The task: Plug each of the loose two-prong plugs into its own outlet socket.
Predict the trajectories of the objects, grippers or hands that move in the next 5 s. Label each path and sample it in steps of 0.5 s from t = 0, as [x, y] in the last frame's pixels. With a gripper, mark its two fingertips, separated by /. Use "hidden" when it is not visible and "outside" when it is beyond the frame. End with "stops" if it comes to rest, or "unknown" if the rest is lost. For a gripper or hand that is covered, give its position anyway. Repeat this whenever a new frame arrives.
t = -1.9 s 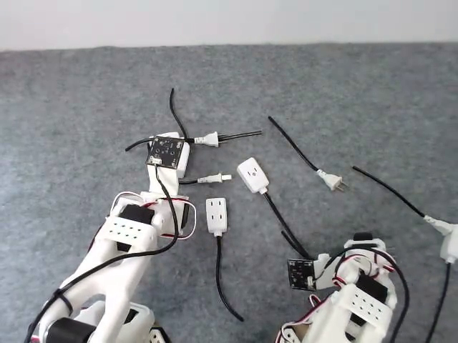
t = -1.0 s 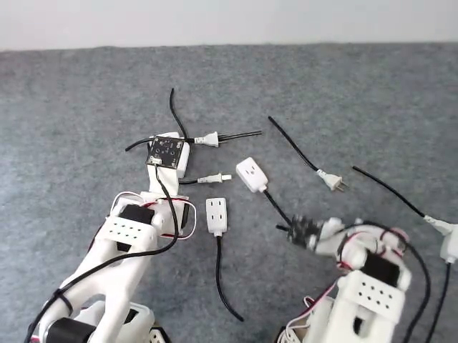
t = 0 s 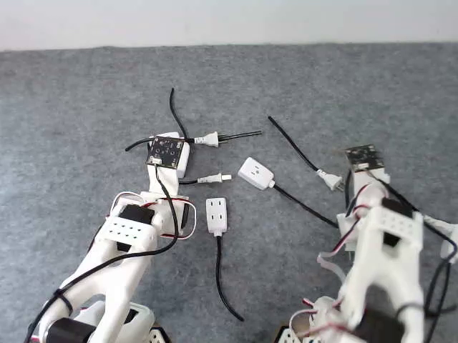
white two-prong plug with black cord: [311, 161] [311, 161] [311, 161] [311, 161] [311, 161] [311, 161] [310, 161] [308, 161] [302, 163] [295, 166] [290, 169]
white two-prong plug with black cord: [355, 216] [358, 215] [360, 213] [361, 212] [362, 210] [364, 207] [362, 208] [356, 210] [341, 213] hidden hidden
left gripper: [152, 204]/[183, 208] [152, 204]/[183, 208] [152, 204]/[183, 208] [152, 204]/[183, 208] [152, 204]/[183, 208] [152, 204]/[184, 209] [152, 204]/[184, 209] [152, 204]/[184, 209] [152, 204]/[184, 209] [156, 206]/[186, 215] [162, 209]/[189, 223]
right gripper: [372, 234]/[364, 237] [375, 234]/[367, 236] [375, 232]/[367, 235] [374, 231]/[367, 235] [374, 231]/[367, 235] [373, 233]/[366, 237] [373, 233]/[366, 237] [374, 232]/[366, 237] [359, 233]/[351, 237] [331, 228]/[324, 232] [301, 220]/[296, 225]

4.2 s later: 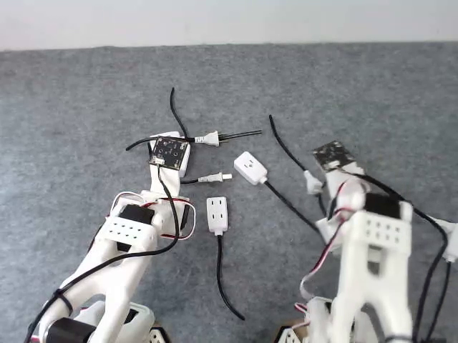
white two-prong plug with black cord: [298, 164] [293, 167] [288, 171] [283, 174] stops
white two-prong plug with black cord: [331, 214] hidden hidden hidden [242, 177] [253, 172] [236, 176] [225, 179] [221, 183] [217, 186] [213, 189]
left gripper: [152, 204]/[184, 209] [158, 207]/[187, 218] [164, 211]/[190, 227] [170, 214]/[193, 236] [163, 210]/[191, 224] [110, 189]/[142, 184] [92, 185]/[123, 182] [86, 186]/[116, 180] stops
right gripper: [348, 233]/[341, 237] [319, 225]/[313, 230] [289, 217]/[284, 223] [259, 209]/[255, 216] [248, 193]/[242, 199] [248, 188]/[240, 192] [228, 187]/[223, 193] [225, 198]/[220, 204] [224, 200]/[219, 206] [223, 202]/[218, 208] [221, 204]/[218, 211]

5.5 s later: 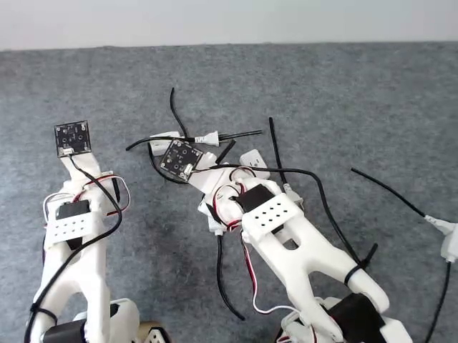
white outlet socket with black cord: [220, 242] [220, 242] [217, 243] [216, 247] [216, 247] [216, 249] [242, 226] [289, 204] [434, 230] [432, 253] [432, 253]
white two-prong plug with black cord: [218, 186] [209, 180] [218, 174] [233, 184] [230, 188] [234, 189] [283, 174] [355, 164] hidden hidden hidden
left gripper: [86, 186]/[116, 180] [86, 186]/[116, 180] [85, 185]/[115, 179] [85, 184]/[115, 178] [85, 184]/[115, 178] [85, 184]/[115, 178] [85, 184]/[115, 178] [85, 184]/[115, 178] [89, 184]/[119, 179] [94, 183]/[125, 179] [97, 183]/[128, 181]
right gripper: [222, 202]/[218, 209] [221, 200]/[218, 207] [225, 196]/[220, 202] [230, 201]/[225, 207] [230, 204]/[224, 210] [230, 207]/[225, 212] [274, 190]/[267, 194] [337, 176]/[329, 175] outside outside outside

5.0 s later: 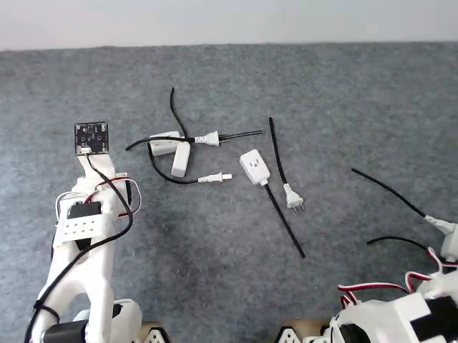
white two-prong plug with curved black cord: [190, 176] [190, 176] [190, 176] [190, 176] [190, 176] [190, 176] [190, 176] [190, 176] [190, 176] [186, 179] [182, 183]
left gripper: [97, 183]/[128, 181] [102, 182]/[134, 183] [107, 182]/[139, 185] [114, 183]/[147, 189] [120, 182]/[157, 189] [108, 177]/[146, 176] [90, 177]/[127, 169] [85, 178]/[121, 167] stops
right gripper: outside outside outside outside outside [381, 169]/[351, 164] [333, 164]/[304, 169] [289, 162]/[262, 173] [267, 166]/[244, 178] [263, 186]/[244, 199] [262, 209]/[248, 223]

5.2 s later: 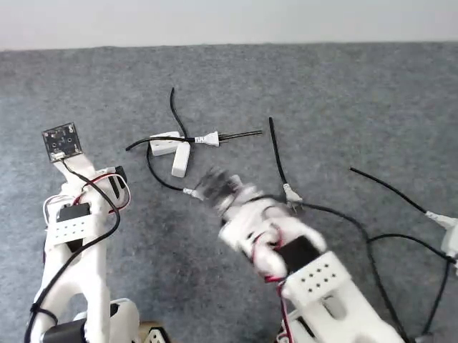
white outlet socket with black cord: hidden hidden hidden [265, 201] [273, 200] [273, 200] [273, 200] [273, 200] [273, 200] [263, 194] [246, 193]
white two-prong plug with black cord: [283, 174] hidden hidden hidden [298, 185] stops
left gripper: [84, 178]/[120, 167] [84, 178]/[120, 167] [84, 178]/[120, 167] [84, 178]/[120, 167] [129, 186]/[165, 191] [167, 186]/[200, 200] [204, 196]/[228, 219] [223, 202]/[240, 225] [233, 212]/[236, 217] [230, 205]/[233, 209] [216, 207]/[220, 210]
right gripper: [262, 218]/[250, 232] [270, 204]/[256, 216] [279, 190]/[263, 201] [296, 180]/[277, 188] [315, 192]/[289, 197] [359, 214]/[338, 207] [368, 222]/[344, 215] [372, 225]/[346, 218] [372, 225]/[346, 218] [374, 221]/[351, 214] [371, 212]/[359, 208]

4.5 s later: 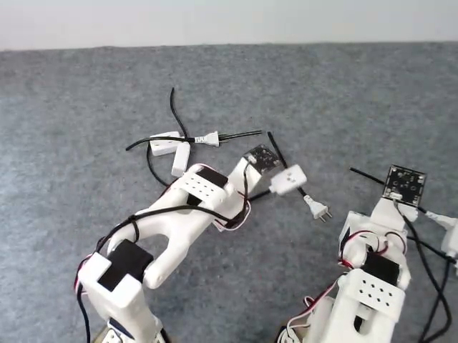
white outlet socket with black cord: [263, 194] [246, 193] [225, 211] [193, 247] [196, 267] stops
left gripper: [230, 205]/[233, 209] [216, 207]/[220, 210] [192, 229]/[196, 233] [182, 203]/[187, 204] [182, 195]/[193, 201] [189, 216]/[222, 236] [198, 229]/[231, 257] [197, 233]/[231, 260] [198, 236]/[229, 260] [196, 232]/[222, 250] [202, 237]/[220, 251]
right gripper: [374, 221]/[351, 214] [371, 212]/[359, 208] [368, 212]/[358, 209] [365, 211]/[355, 208] stops

